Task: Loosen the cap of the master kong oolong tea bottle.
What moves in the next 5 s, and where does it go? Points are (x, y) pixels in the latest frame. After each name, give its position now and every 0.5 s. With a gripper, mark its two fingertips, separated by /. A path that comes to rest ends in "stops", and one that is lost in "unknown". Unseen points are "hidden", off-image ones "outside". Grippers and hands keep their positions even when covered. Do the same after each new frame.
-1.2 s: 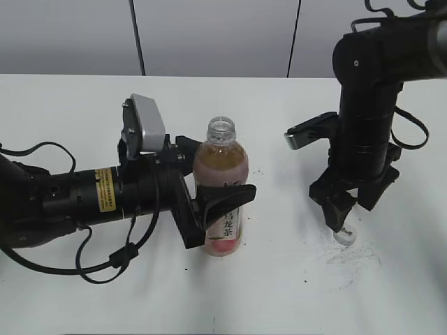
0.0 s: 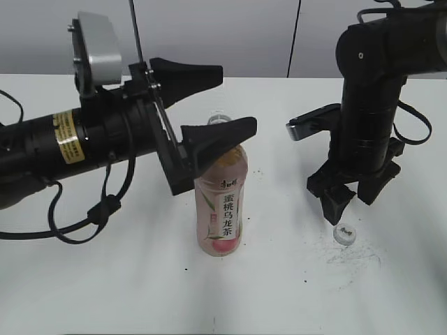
robot's left gripper: (227, 79)/(248, 117) (171, 22)/(202, 59) outside/(30, 28) outside outside stops
robot's right gripper: (333, 221)/(360, 204) (338, 222)/(367, 206) (347, 192)/(379, 176) (381, 144)/(421, 128) outside outside stops

